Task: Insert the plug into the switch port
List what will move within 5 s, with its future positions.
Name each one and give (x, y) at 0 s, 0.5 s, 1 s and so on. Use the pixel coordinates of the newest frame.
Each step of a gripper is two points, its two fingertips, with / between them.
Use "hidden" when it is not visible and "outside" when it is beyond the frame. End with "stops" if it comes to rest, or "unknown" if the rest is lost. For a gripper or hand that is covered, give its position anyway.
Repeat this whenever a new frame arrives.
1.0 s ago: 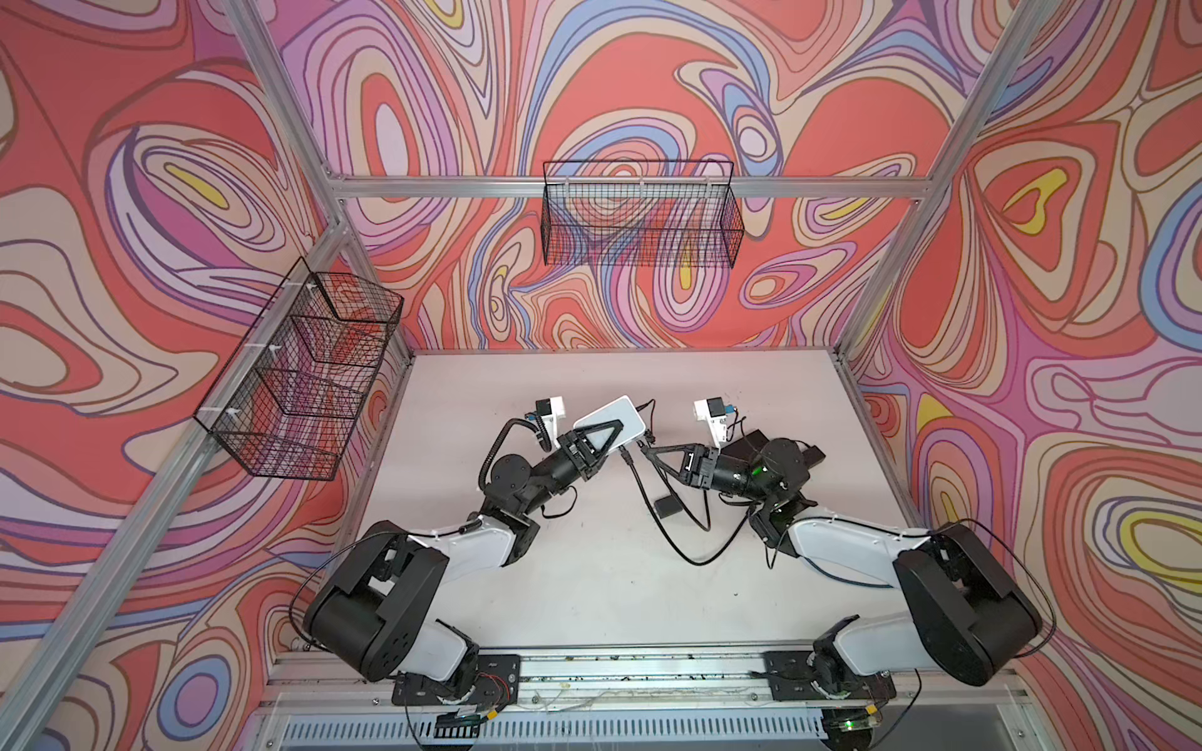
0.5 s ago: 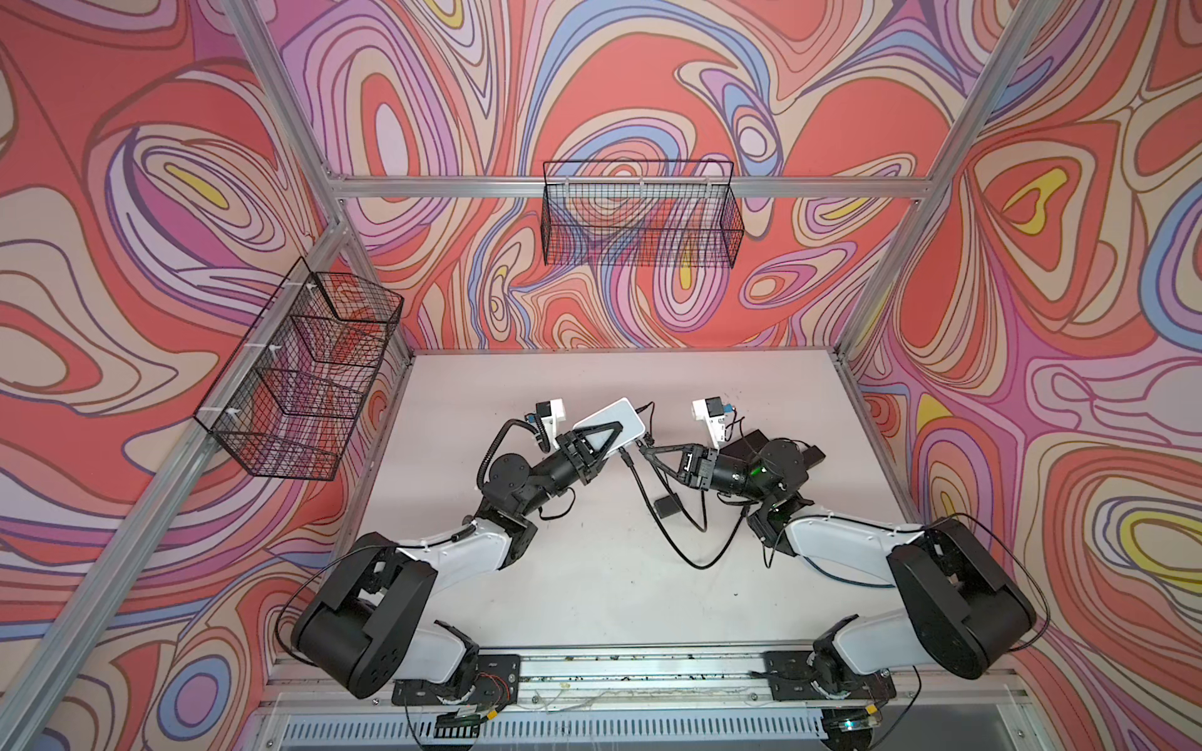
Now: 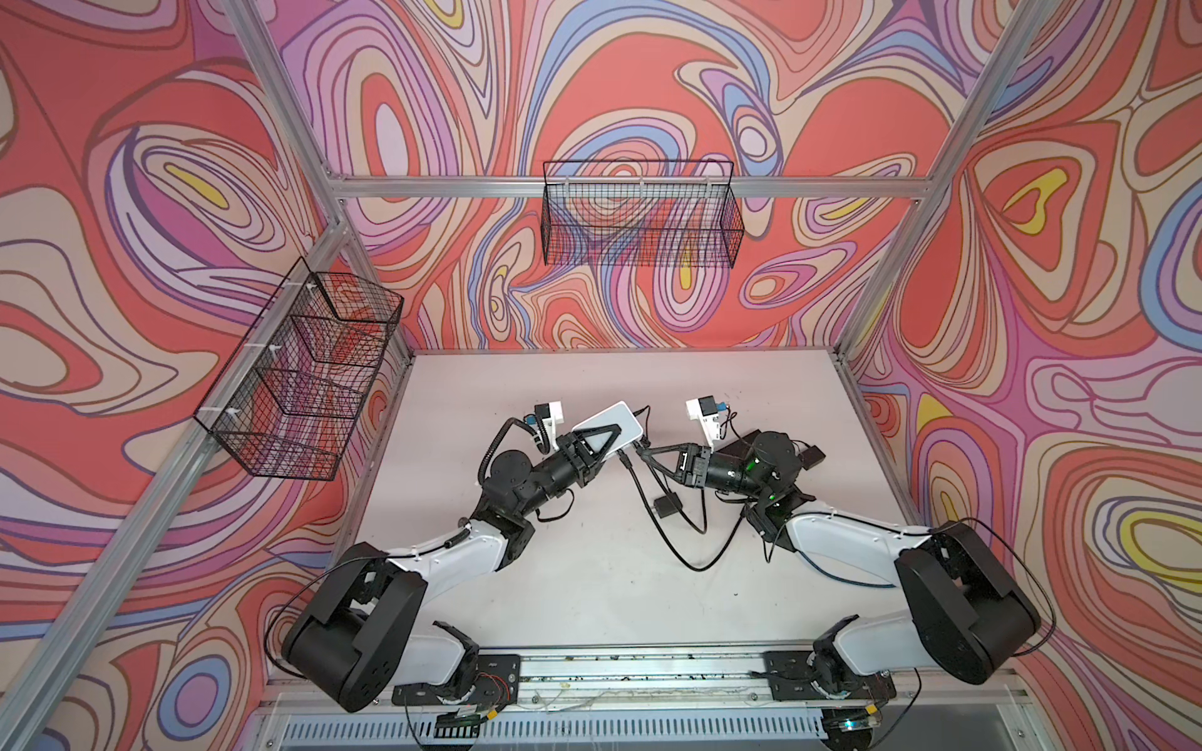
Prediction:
white network switch: (607, 430) (605, 421) (602, 425) (603, 433) (604, 437) (602, 437) (598, 433) (595, 433) (598, 444) (609, 476) (593, 491)
black network cable: (695, 522) (691, 518) (691, 517) (692, 520) (693, 522) (693, 521) (692, 515) (689, 509) (691, 517) (697, 556) (692, 601)
black network cable: (686, 561) (684, 550) (682, 546) (682, 549) (682, 554) (681, 553) (680, 549) (681, 545) (684, 552) (685, 587) (679, 631)
robot's left gripper: (622, 437)/(622, 433) (619, 429)/(620, 425) (614, 431)/(615, 427) (617, 444)/(619, 441) (618, 450)/(620, 446) (615, 450)/(618, 447) (612, 448)/(615, 445) (610, 446)/(612, 443) (611, 450)/(612, 445) (622, 513)/(626, 508) (600, 501)/(603, 495)
robot's right gripper: (643, 453)/(643, 453) (637, 444)/(637, 444) (631, 442)/(632, 442) (634, 455)/(634, 455) (637, 458)/(637, 458) (634, 456)/(634, 456) (630, 451)/(630, 451) (629, 445)/(629, 445) (629, 449)/(629, 449) (629, 416)/(630, 416) (634, 422)/(637, 421)

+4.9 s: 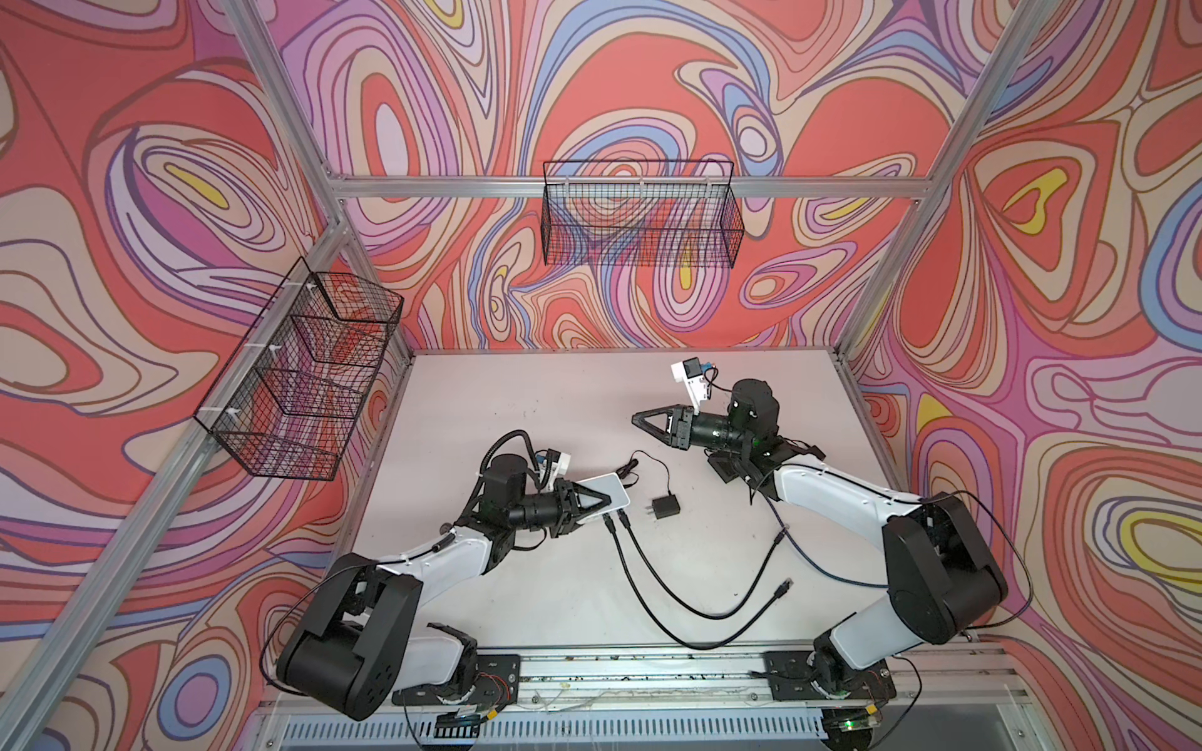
white network switch: (601, 496) (562, 472) (527, 466) (507, 466) stops
black network cable: (697, 608) (673, 574) (649, 549) (629, 532) stops
black network cable: (684, 638) (662, 602) (636, 573) (621, 556) stops
robot's left gripper: (606, 507)/(609, 501) (572, 482)/(575, 476) (536, 478)/(539, 471) (515, 470)/(517, 463) (514, 474)/(518, 461) (500, 475)/(514, 441) (459, 503)/(487, 466) (411, 498)/(448, 461) (419, 506)/(464, 484) (432, 475)/(478, 461) (450, 467)/(494, 459)
robot's right gripper: (633, 419)/(635, 418) (649, 447)/(654, 445) (663, 468)/(671, 468) (661, 498)/(672, 497) (663, 509)/(676, 507) (664, 509)/(680, 506) (659, 501)/(697, 495) (702, 449)/(749, 448) (759, 441)/(810, 446) stops

